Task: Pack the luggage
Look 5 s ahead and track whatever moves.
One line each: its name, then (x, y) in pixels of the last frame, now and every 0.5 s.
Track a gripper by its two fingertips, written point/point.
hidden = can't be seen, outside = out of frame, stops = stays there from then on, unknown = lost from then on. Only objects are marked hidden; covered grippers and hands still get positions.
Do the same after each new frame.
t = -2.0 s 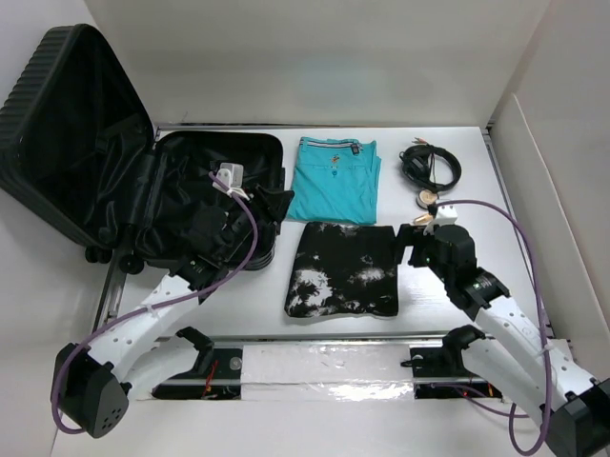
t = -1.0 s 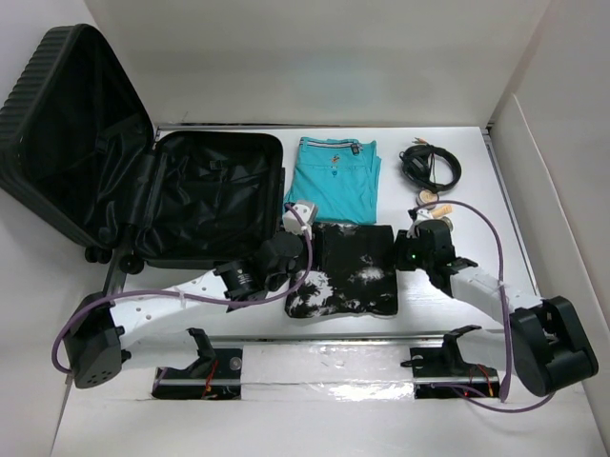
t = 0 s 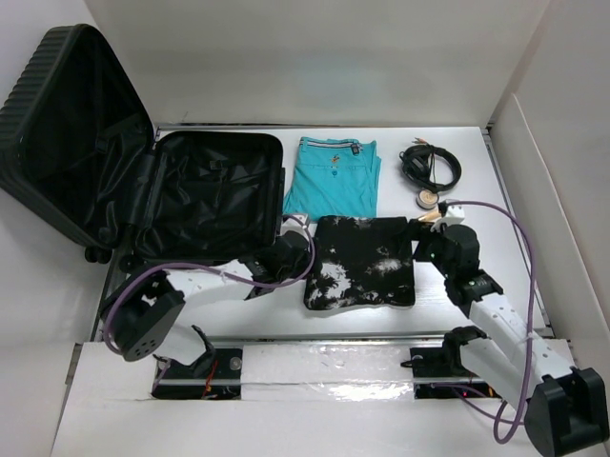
black and white tie-dye garment: (359, 263) (361, 262) (360, 254) (294, 173) (237, 175) (222, 199) stops
robot's left gripper: (302, 263)/(321, 265) (318, 256)/(333, 258) (328, 240)/(333, 241) (286, 147)/(292, 147) (190, 180)/(195, 177) (175, 211)/(193, 200) (195, 177)/(198, 176) (228, 206)/(238, 207) (237, 214)/(248, 217) (233, 214)/(244, 217) (225, 213)/(237, 215)
robot's right gripper: (392, 236)/(417, 237) (381, 240)/(405, 237) (383, 229)/(409, 227) (397, 227)/(424, 228) (386, 232)/(413, 229) (387, 232)/(410, 229) (402, 232)/(407, 233) (432, 228)/(459, 244) (426, 214)/(451, 231) (433, 217)/(450, 231) (430, 224)/(441, 232)

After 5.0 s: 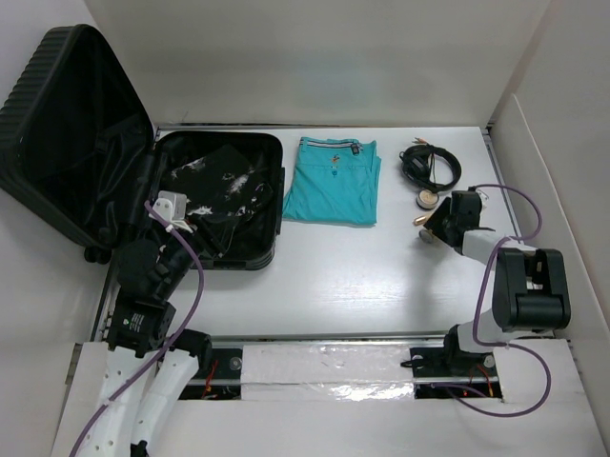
small beige foundation bottle: (435, 231) (370, 207) (262, 235) (231, 248) stops
peach cosmetic tube with gold cap: (433, 215) (433, 215) (433, 215) (433, 215) (433, 215) (433, 213) (436, 217) (420, 222) (235, 223) (224, 233) (219, 237)
robot's left gripper: (226, 212)/(237, 215) (223, 212)/(235, 215) (209, 211)/(221, 212) (211, 211)/(223, 213) (211, 212)/(224, 214) (206, 216)/(219, 219) (197, 222)/(210, 226) (199, 220)/(212, 224) (203, 214)/(216, 215) stops
robot's right gripper: (429, 223)/(442, 232) (408, 207)/(420, 212) (283, 183)/(300, 181) (400, 193)/(423, 202) (426, 213)/(441, 221) (425, 207)/(438, 214) (432, 224)/(438, 226) (410, 226)/(416, 227) (272, 187)/(290, 181) (412, 198)/(427, 204) (412, 197)/(436, 209)

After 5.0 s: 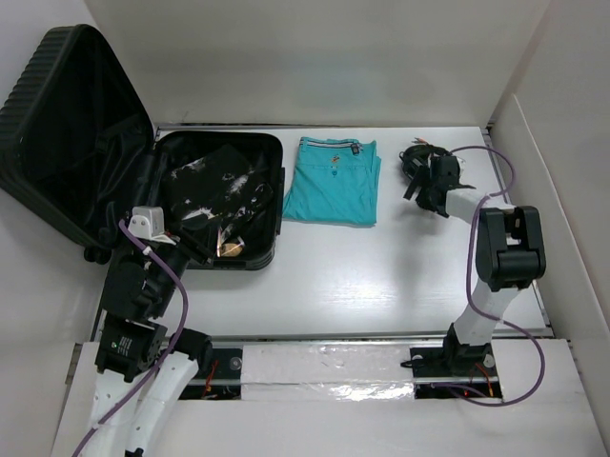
black headphones: (430, 166) (430, 166) (430, 166) (430, 166) (430, 166) (430, 166) (430, 167) (430, 168) (422, 187) (300, 167) (194, 208)
round powder compact: hidden (425, 199) (408, 223) (321, 206) hidden hidden hidden hidden hidden hidden hidden
robot's right gripper: (412, 197)/(436, 209) (419, 190)/(438, 200) (402, 212)/(421, 219) (329, 203)/(348, 203) (237, 206)/(259, 197) (390, 170)/(407, 174) (412, 173)/(439, 177) (405, 181)/(428, 182) (396, 194)/(410, 194) (270, 167)/(283, 159) (285, 181)/(298, 172)

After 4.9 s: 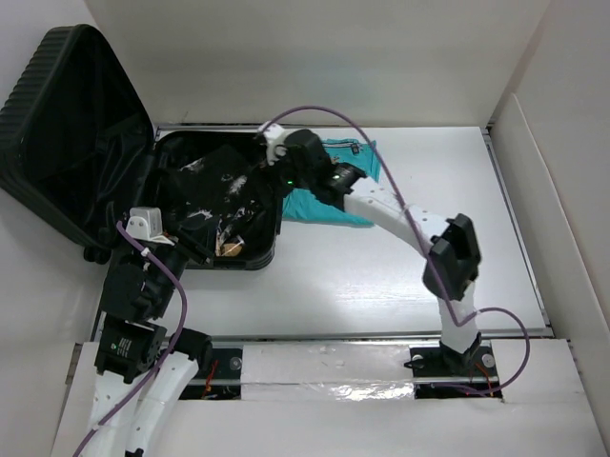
folded teal shorts: (333, 181) (333, 181) (337, 184) (354, 198) (353, 208) (353, 213) (353, 213) (343, 203) (307, 173) (255, 177) (219, 185)
black headphones: (195, 205) (188, 219) stops
robot's left gripper: (205, 212)/(219, 214) (212, 210)/(222, 210) (236, 207)/(239, 207) (289, 201)/(292, 201) (314, 221)/(337, 221) (301, 235)/(328, 226) (311, 241)/(330, 234) (324, 225)/(327, 225) (304, 153)/(308, 153) (172, 174)/(176, 172) (158, 189)/(168, 183)
robot's right gripper: (251, 192)/(274, 173) (366, 187)/(391, 188) (363, 179)/(365, 180) (396, 206)/(397, 206) (394, 195)/(412, 204) (402, 197)/(406, 197) (391, 202)/(396, 201) (391, 202)/(396, 201) (399, 197)/(404, 197) (396, 201)/(401, 202) (392, 203)/(398, 203)

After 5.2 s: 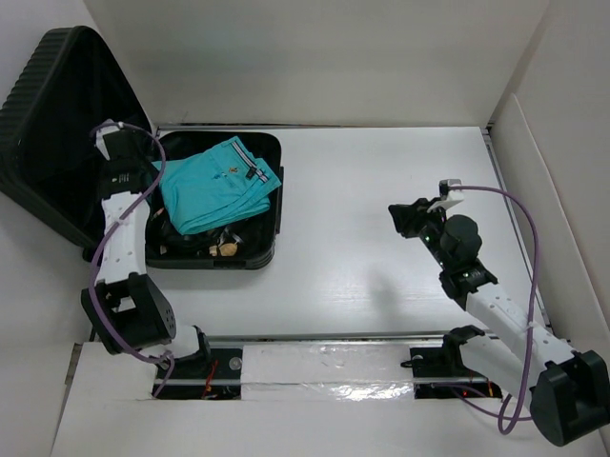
black hard-shell suitcase: (143, 149) (143, 149) (143, 149) (143, 149) (143, 149) (143, 149) (143, 150) (142, 150) (144, 147) (178, 160) (201, 187)
robot's left gripper: (146, 178)/(149, 175) (265, 168)/(268, 168) (268, 197)/(271, 196) (264, 196)/(266, 195) (248, 172)/(251, 171) (227, 164)/(231, 162) (106, 227)/(111, 216) (57, 242)/(72, 219) (59, 208)/(62, 204) (163, 201)/(187, 199) (261, 214)/(281, 227)
robot's right gripper: (390, 205)/(395, 204) (382, 206)/(382, 206) (382, 206)/(382, 206) (382, 206)/(382, 206) (380, 207)/(380, 207) (376, 209)/(376, 209) (365, 213)/(365, 213) (355, 217)/(362, 214) (352, 218)/(359, 214) (352, 217)/(358, 214) (359, 213)/(359, 213)

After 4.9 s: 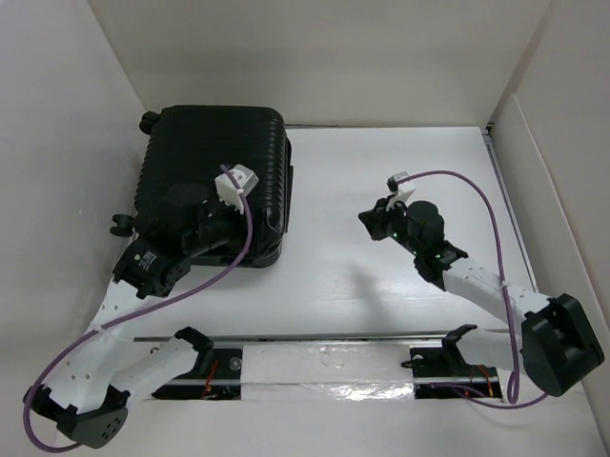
black hard-shell suitcase: (201, 187) (201, 187) (201, 187) (207, 189) (291, 215) (310, 215) (312, 215) (304, 218) (309, 217) (310, 217) (302, 213)
robot's left gripper: (254, 218)/(279, 233) (170, 125)/(175, 122) (123, 162)/(126, 160) (142, 192)/(144, 190) (214, 222)/(217, 220) (245, 229)/(247, 228) (255, 243)/(257, 242) (277, 277)/(302, 276) (259, 232)/(270, 229) (207, 154)/(217, 145) (199, 194)/(206, 183)
robot's right gripper: (359, 214)/(359, 214) (354, 217)/(354, 217) (350, 219)/(350, 219) (359, 212)/(359, 212) (400, 196)/(408, 197) (415, 200)/(432, 205) (371, 156)/(388, 158) (320, 118)/(347, 112) (374, 102)/(375, 101) (424, 221)/(424, 221) (393, 178)/(393, 178)

